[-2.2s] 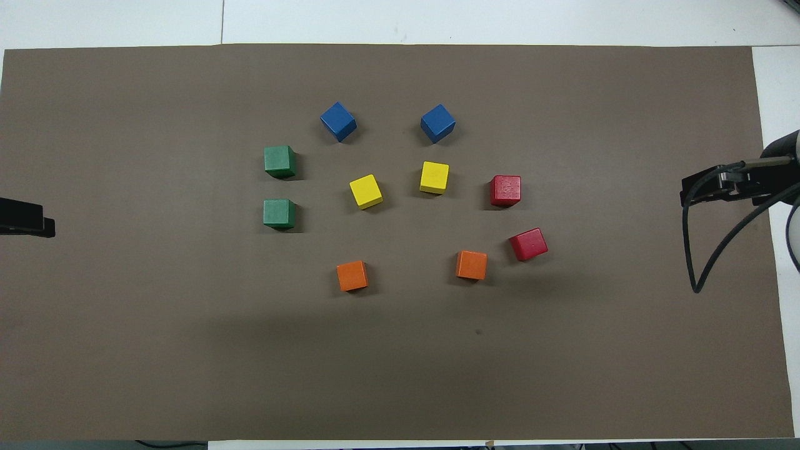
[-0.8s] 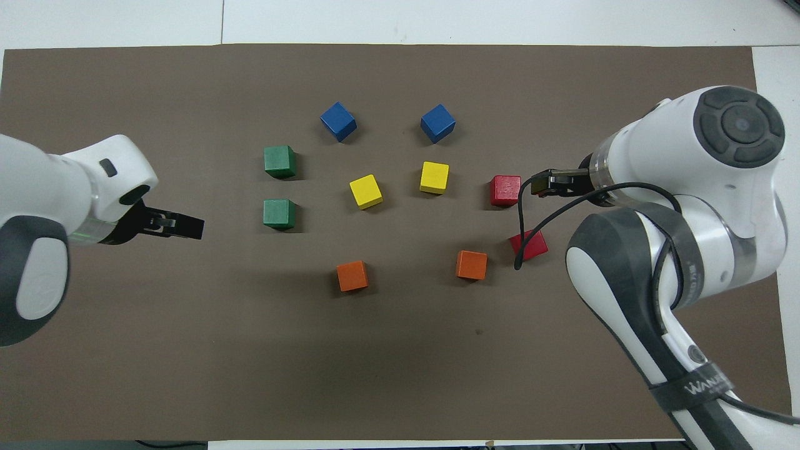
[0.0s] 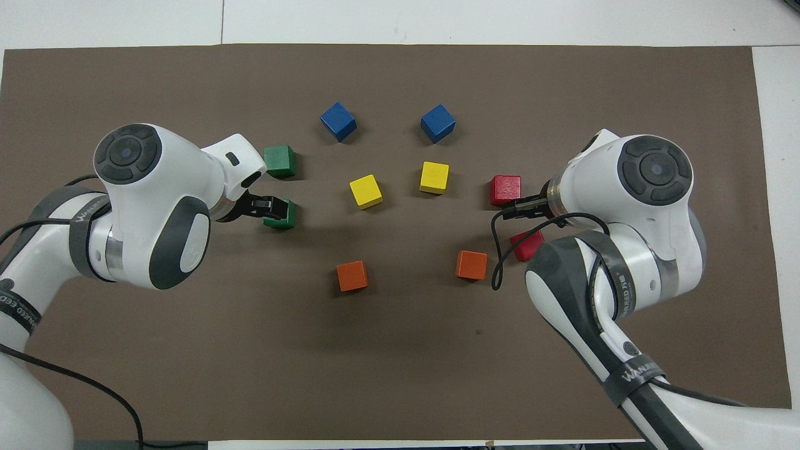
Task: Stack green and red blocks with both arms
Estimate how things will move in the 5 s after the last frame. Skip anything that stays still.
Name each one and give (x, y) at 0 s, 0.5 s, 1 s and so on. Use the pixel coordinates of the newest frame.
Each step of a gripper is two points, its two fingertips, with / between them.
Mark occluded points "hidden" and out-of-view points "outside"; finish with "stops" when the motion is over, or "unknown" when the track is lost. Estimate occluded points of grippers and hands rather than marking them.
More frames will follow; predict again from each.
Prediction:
green block: (279, 214) (279, 214) (279, 214) (271, 213) (165, 204) (84, 228) (97, 235) (103, 235) (106, 235) stops
red block: (529, 245) (529, 245) (529, 245) (529, 245) (529, 245) (529, 245) (529, 245) (543, 234) (607, 207) (642, 197) (632, 203)
robot's left gripper: (276, 211)/(230, 207) (295, 209)/(252, 207) (297, 210)/(259, 209) (287, 209)/(263, 208) (177, 199)/(150, 202) (98, 227)/(71, 228) (110, 233)/(84, 235) (114, 232)/(89, 234) (119, 232)/(95, 234) (123, 231)/(85, 233) (114, 203)/(68, 202)
robot's right gripper: (563, 204)/(515, 210) (553, 212)/(508, 225) (551, 222)/(506, 235) (552, 224)/(508, 237) (551, 225)/(507, 237) (549, 226)/(506, 238) (548, 228)/(506, 239) (540, 229)/(515, 236) (632, 186)/(604, 187) (655, 188)/(628, 187) (645, 194)/(619, 193)

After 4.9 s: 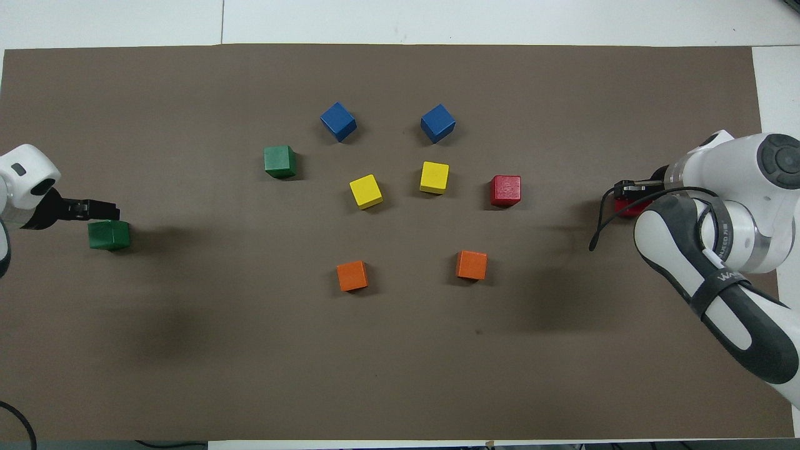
green block: (280, 161) (280, 161) (280, 161) (280, 161) (280, 161) (268, 160) (181, 158) (105, 193) (83, 218) (86, 223) (89, 225)
robot's left gripper: (113, 211)/(67, 212) (192, 155)/(143, 156) (275, 150)/(229, 152) (291, 151)/(248, 152) (300, 159)/(259, 161) (283, 157)/(258, 158) (193, 154)/(164, 157) (95, 200)/(65, 206) (95, 213)/(66, 218) (98, 219)/(70, 224) (102, 224)/(75, 229)
robot's right gripper: (645, 194)/(619, 193) (643, 196)/(618, 195) (643, 196)/(617, 196) (648, 195)/(614, 196) (678, 185)/(630, 188) (622, 151)/(566, 146) (560, 149)/(510, 143) (542, 164)/(496, 158) (534, 173)/(489, 171) (536, 188)/(491, 188) (536, 187)/(491, 188)

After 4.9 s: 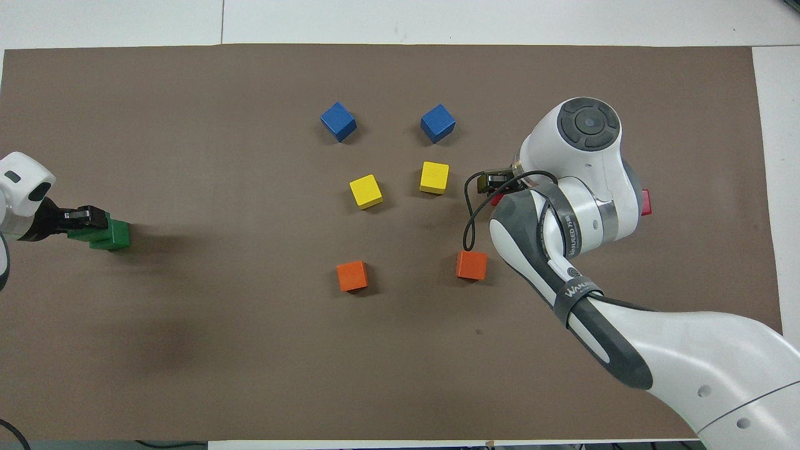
red block: (505, 190) (505, 190) (505, 190) (506, 189) (532, 184) (634, 184) (657, 187) (652, 195) (646, 199) stops
robot's left gripper: (101, 222)/(74, 227) (103, 225)/(73, 227) (105, 226)/(57, 229) (66, 201)/(12, 202) (33, 195)/outside (29, 206)/outside (37, 208)/outside (42, 197)/outside stops
robot's right gripper: (536, 188)/(491, 189) (534, 185)/(489, 185) (529, 180)/(486, 180) (525, 181)/(486, 181) (537, 181)/(510, 180) (659, 170)/(629, 173) (671, 174)/(643, 176) (665, 185)/(637, 186) (661, 190)/(634, 192) stops

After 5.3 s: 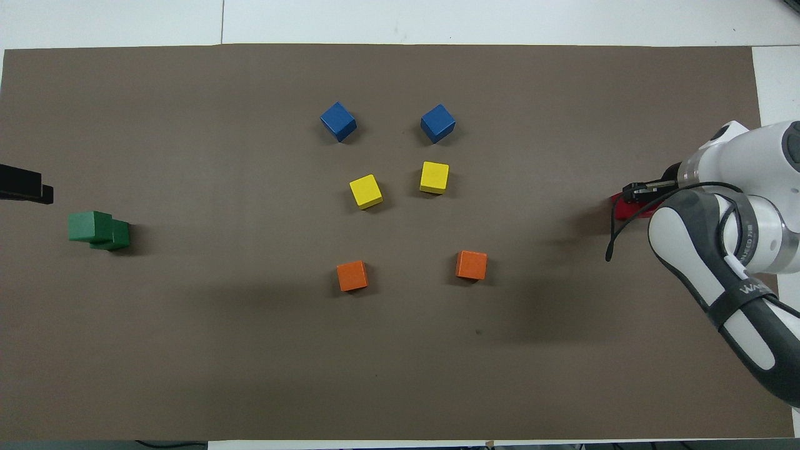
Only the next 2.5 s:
robot's right gripper: (655, 194)/(629, 196) (655, 193)/(629, 195) (668, 190)/(622, 194) (682, 187)/(633, 191) (734, 192)/(674, 198) (787, 217)/(717, 223)

